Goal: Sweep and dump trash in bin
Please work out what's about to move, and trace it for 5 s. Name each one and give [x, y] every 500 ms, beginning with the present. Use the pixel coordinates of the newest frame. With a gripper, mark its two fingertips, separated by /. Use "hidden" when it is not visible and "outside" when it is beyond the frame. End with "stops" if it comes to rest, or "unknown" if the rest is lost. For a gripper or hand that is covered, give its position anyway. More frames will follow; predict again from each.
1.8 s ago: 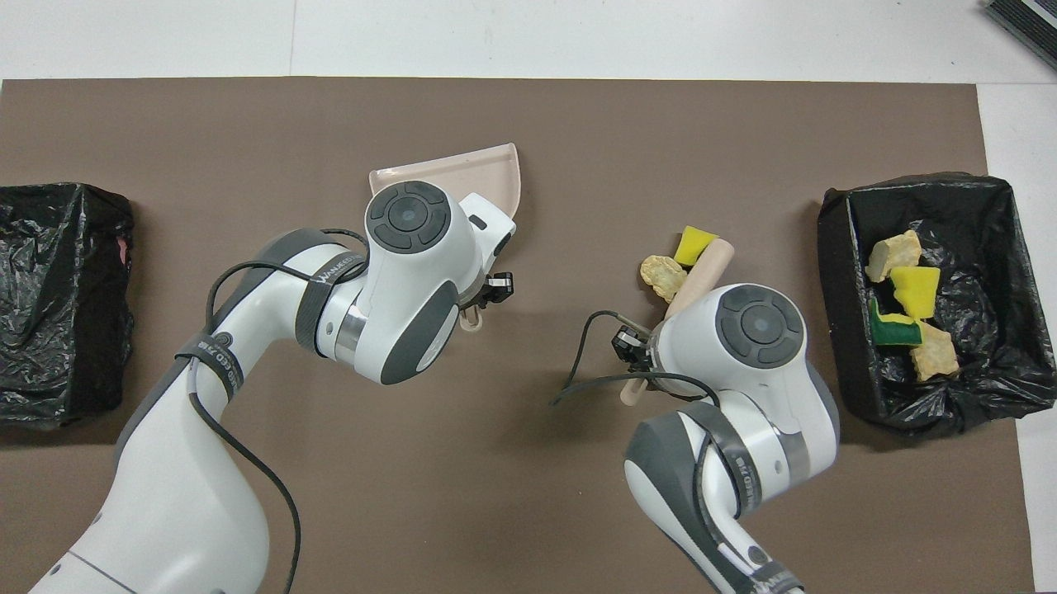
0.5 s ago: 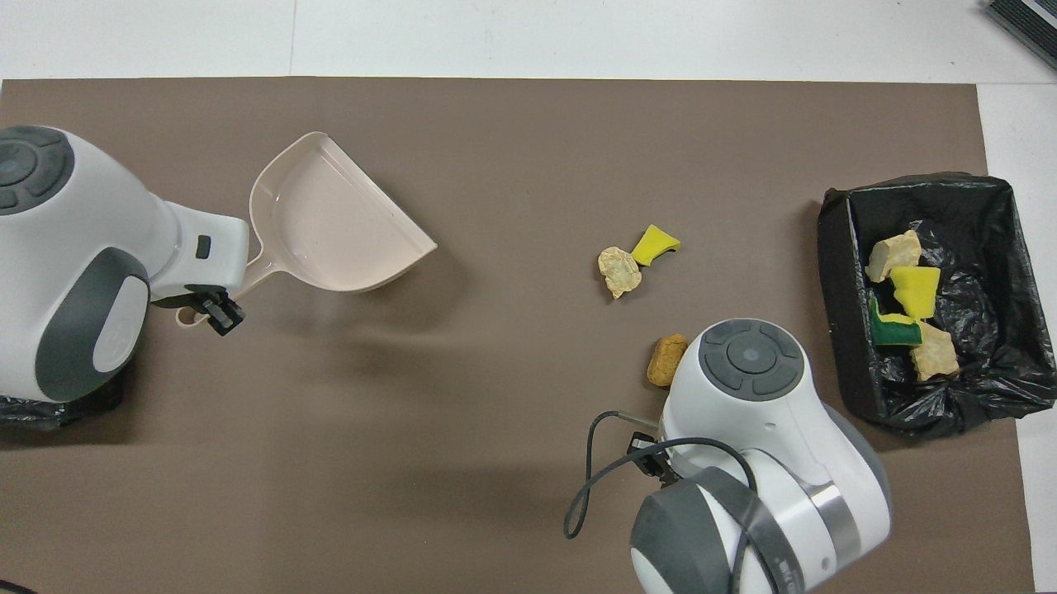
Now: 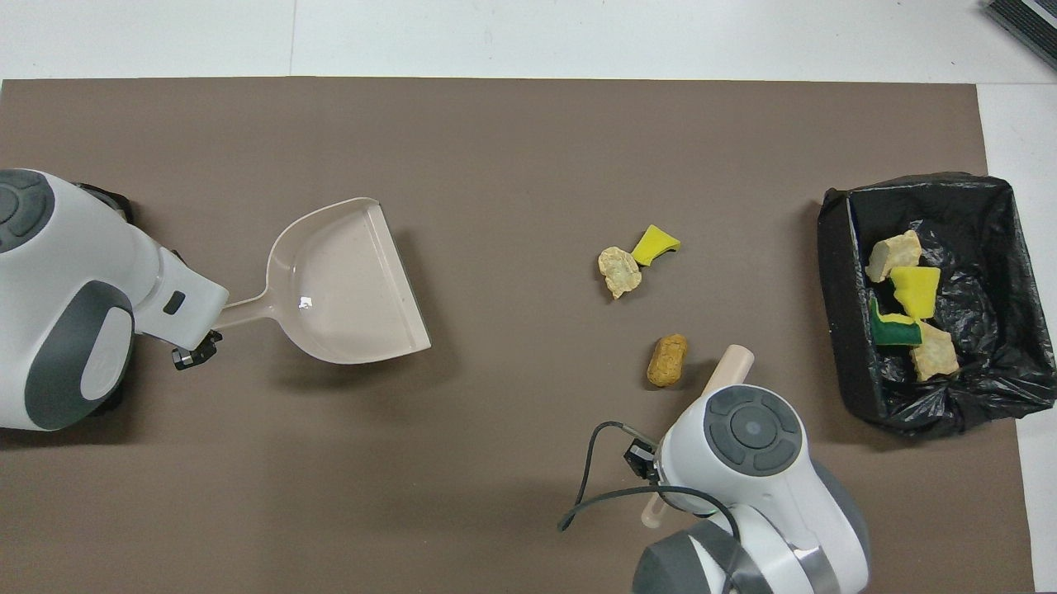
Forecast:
beige dustpan: [337, 289] [358, 344] [390, 356] [409, 355] [413, 355] [413, 355] [408, 355] stops
beige hand brush: [702, 427] [655, 382] [589, 364] [530, 370] [515, 350] [595, 281] [725, 246] [685, 279] [567, 319] [499, 351] [485, 368]
yellow sponge scrap: [654, 246] [654, 246] [654, 246] [654, 246] [654, 246] [654, 246] [653, 246] [633, 244] [524, 268] [451, 303] [421, 322]
pale crumbly scrap: [618, 271] [618, 271] [615, 270] [610, 268] [609, 267] [609, 267] [609, 267] [595, 267] [516, 297] [450, 331] [420, 351]
brown nugget: [666, 360] [644, 342] [573, 322] [509, 322] [489, 322] [487, 322] [487, 322] [487, 322] [472, 337] [446, 364] [422, 387]
robot's left gripper: [211, 336]/[204, 313] [234, 377]/[232, 354] [282, 395]/[278, 373] [305, 401]/[299, 380] [305, 400]/[299, 379] [304, 400]/[299, 379] [298, 398]/[292, 377] stops
robot's right gripper: [675, 494]/[658, 483] [629, 443]/[613, 433] [558, 437]/[541, 431] [523, 447]/[506, 444] [509, 429]/[490, 427] [612, 349]/[594, 349] [760, 304]/[743, 308] [713, 327]/[697, 332] [582, 368]/[565, 372] [488, 443]/[471, 447] [510, 434]/[491, 436]

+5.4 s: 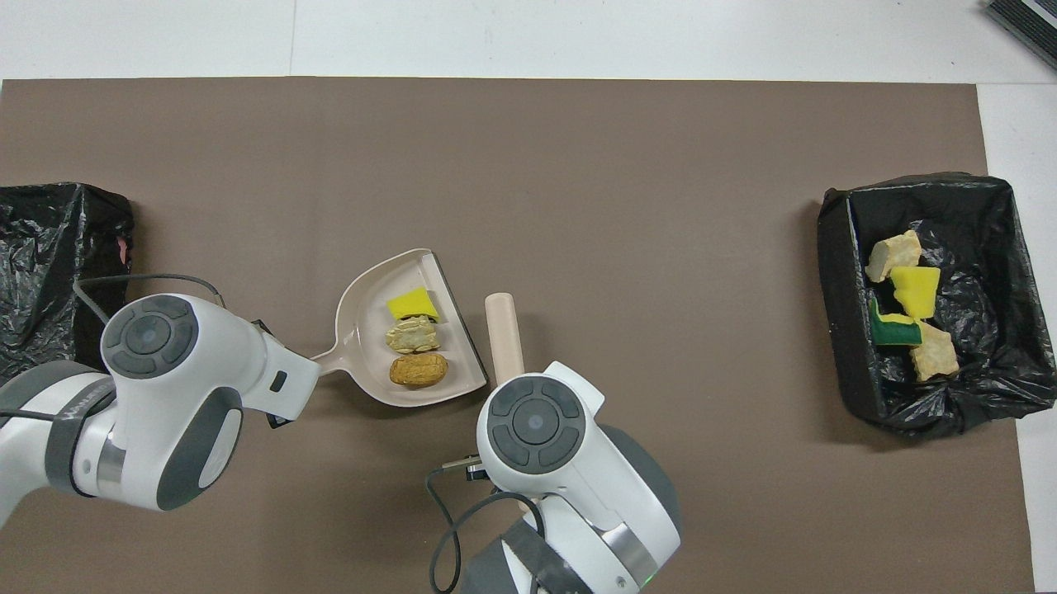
beige dustpan: [393, 335] [315, 281] [205, 239] [72, 206] [25, 268] hidden hidden hidden hidden [33, 263] [130, 214]
beige hand brush: [510, 386] [507, 440] [489, 477] [486, 494] stops
yellow sponge scrap: [411, 305] [328, 245] [208, 199] [61, 166] hidden hidden hidden hidden hidden hidden hidden
pale crumbly scrap: [411, 335] [335, 276] [221, 229] [81, 191] hidden hidden hidden [3, 268] [2, 264] hidden hidden
brown nugget: [418, 370] [348, 309] [244, 259] [115, 213] hidden hidden hidden [5, 333] hidden hidden hidden
robot's left gripper: [290, 387]/[283, 367] [216, 354]/[204, 334] [137, 321]/[119, 305] outside outside outside outside outside outside outside [10, 317]/outside
robot's right gripper: [533, 464]/[514, 466] [528, 518]/[509, 519] [497, 576]/[479, 576] [498, 576]/[480, 577] [512, 561]/[474, 562] [553, 467]/[489, 454] [654, 429]/[582, 411] [795, 358]/[714, 338] [883, 306]/[792, 286] [933, 286]/[841, 264] [953, 283]/[861, 261]

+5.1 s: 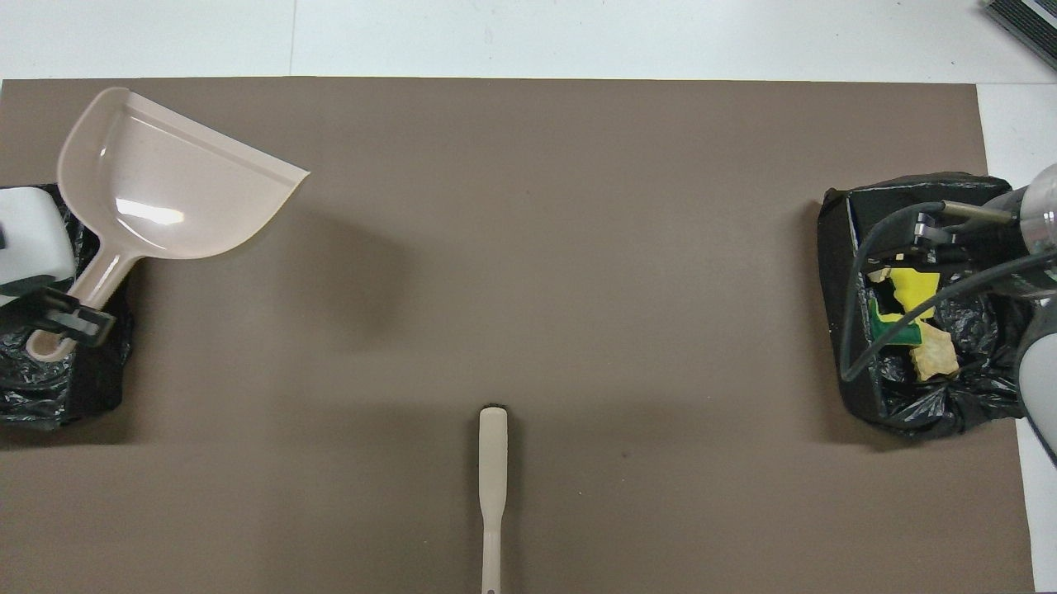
beige dustpan: [159, 200] [318, 221] [452, 237] [472, 249] [477, 266] stops
robot's left gripper: [93, 321]/[62, 309] [324, 337]/[297, 330] [455, 336]/[432, 334] [480, 348]/[458, 346] [482, 357]/[460, 357] [493, 354]/[441, 354] [425, 293]/[361, 304] [303, 292]/[234, 297] [190, 292]/[102, 296] [93, 291]/outside [98, 296]/outside
robot's right gripper: [959, 283]/[866, 262] [992, 299]/[894, 277] [979, 302]/[880, 282] [986, 302]/[888, 281] [989, 302]/[891, 281] stops

